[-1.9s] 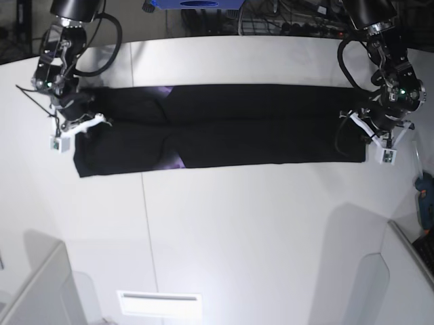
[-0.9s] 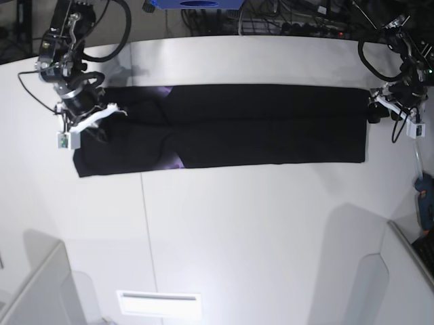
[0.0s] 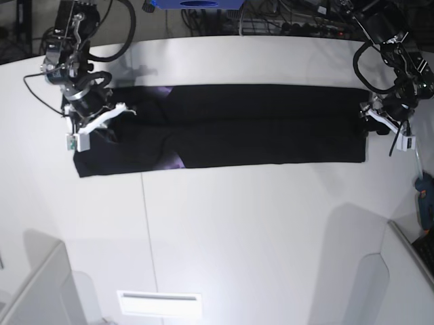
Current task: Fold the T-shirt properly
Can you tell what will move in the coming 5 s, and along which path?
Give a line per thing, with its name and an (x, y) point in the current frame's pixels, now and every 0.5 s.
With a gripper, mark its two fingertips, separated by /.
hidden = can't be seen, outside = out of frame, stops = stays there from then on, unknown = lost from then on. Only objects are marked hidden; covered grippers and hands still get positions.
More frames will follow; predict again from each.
black T-shirt with sun print: (218, 127) (219, 127) (226, 126) (228, 126) (228, 126) (220, 126) (206, 127) (199, 127) (191, 127) stops
robot's left gripper: (376, 132)/(357, 134) (365, 131)/(365, 131) (374, 130)/(373, 130) (365, 132)/(365, 132) (360, 127)/(360, 127) (338, 140)/(338, 140) (283, 140)/(283, 139) (247, 141)/(246, 141) (220, 139)/(220, 139) (207, 143)/(207, 142) (202, 140)/(202, 140)

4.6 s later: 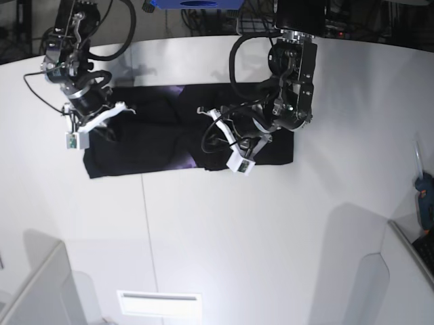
robot's left gripper: (205, 140)/(204, 139) (202, 140)/(202, 139) (202, 138)/(202, 138) (203, 132)/(202, 132) (209, 135)/(196, 131) (239, 147)/(214, 134) (330, 113)/(330, 113) (350, 96)/(350, 96) (349, 102)/(349, 102) (331, 116)/(331, 116) (324, 131)/(324, 131)
robot's right gripper: (114, 144)/(113, 144) (113, 147)/(113, 147) (113, 147)/(113, 147) (113, 147)/(113, 147) (113, 147)/(113, 147) (108, 158)/(93, 153) (87, 166)/(71, 156) (84, 162)/(70, 151) (101, 152)/(86, 143) (120, 145)/(103, 137) (110, 138)/(107, 137)

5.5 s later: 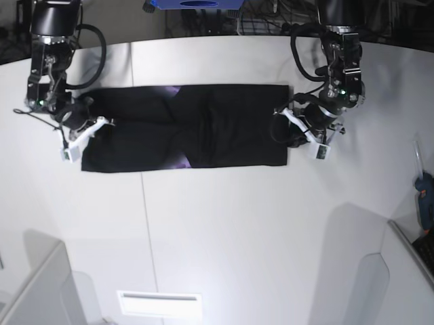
black T-shirt with sun print: (185, 127) (186, 127) (191, 129) (184, 131) (178, 133) (171, 136) (179, 137) (185, 136) (189, 136) (193, 136) (198, 136)
robot's left gripper: (288, 143)/(288, 143) (282, 145)/(282, 144) (275, 141)/(275, 141) (268, 140)/(268, 140) (249, 142)/(249, 142) (229, 154)/(229, 154) (225, 154)/(225, 154) (233, 150)/(233, 150) (240, 147)/(240, 147) (292, 123)/(292, 123) (315, 108)/(315, 108)
robot's right gripper: (105, 140)/(103, 139) (112, 146)/(109, 146) (131, 151)/(127, 152) (153, 147)/(150, 147) (141, 160)/(138, 160) (130, 164)/(127, 164) (155, 164)/(152, 164) (167, 162)/(164, 162) (188, 158)/(185, 158) (188, 153)/(185, 153) (211, 150)/(208, 150)

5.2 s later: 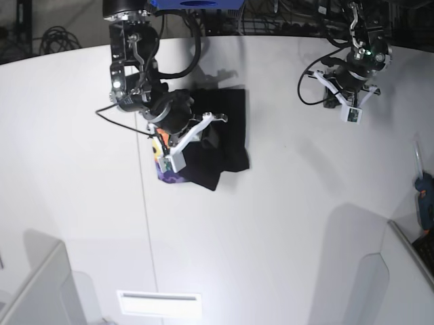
black T-shirt with sun print: (200, 136) (201, 136) (202, 135) (202, 135) (202, 135) (202, 135) (203, 134) (204, 133) (210, 131) stops
robot's left gripper: (326, 107)/(326, 107) (337, 108)/(337, 108) (359, 107)/(359, 107) (369, 105)/(369, 105) (386, 97)/(385, 97) (384, 96)/(384, 96) (384, 96)/(384, 96) (384, 96)/(384, 96) (385, 96)/(384, 96) (354, 106)/(354, 106) (302, 136)/(279, 126)
robot's right gripper: (211, 150)/(208, 150) (218, 150)/(201, 150) (241, 144)/(223, 145) (269, 139)/(251, 144) (163, 179)/(162, 179) (155, 145)/(155, 145) (189, 125)/(189, 125) (214, 125)/(214, 125) (243, 129)/(243, 129) (201, 146)/(201, 146) (185, 131)/(185, 131)

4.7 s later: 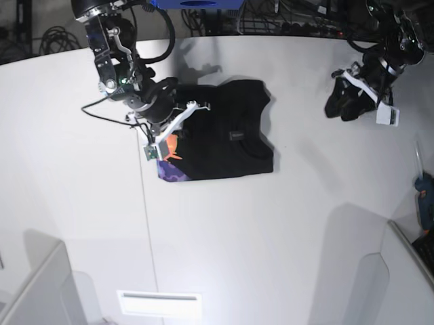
black T-shirt with sun print: (210, 132) (210, 132) (210, 132) (213, 131) (216, 130) (220, 125) (215, 116) (204, 108) (197, 110) (191, 110) (190, 110)
robot's left gripper: (342, 122)/(325, 118) (281, 130)/(259, 124) (262, 136)/(237, 135) (248, 137)/(232, 138) (240, 136)/(236, 136) (246, 142)/(242, 138) (231, 143)/(228, 137) (215, 139)/(214, 133) (201, 141)/(202, 134) (192, 138)/(193, 132) (191, 140)/(193, 132)
robot's right gripper: (189, 139)/(189, 139) (173, 132)/(173, 132) (156, 130)/(156, 130) (155, 132)/(154, 132) (120, 128)/(120, 128) (120, 120)/(120, 120) (123, 112)/(122, 112) (116, 102)/(115, 101) (120, 88)/(120, 88) (137, 86)/(137, 86) (136, 86)/(136, 86)

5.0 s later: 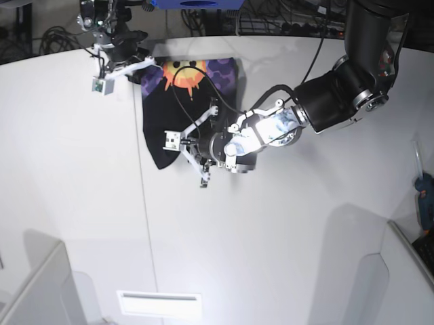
robot's left gripper: (191, 140)/(193, 132) (189, 162)/(194, 133) (187, 200)/(182, 169) (250, 172)/(250, 172) (265, 101)/(265, 101) (277, 45)/(277, 45) (296, 10)/(296, 10) outside outside outside (275, 11)/(275, 11)
robot's right gripper: (136, 86)/(136, 86) (136, 86)/(136, 86) (117, 87)/(117, 87) (79, 80)/(79, 80) (46, 55)/(46, 55) (62, 19)/(61, 19) outside outside outside outside outside

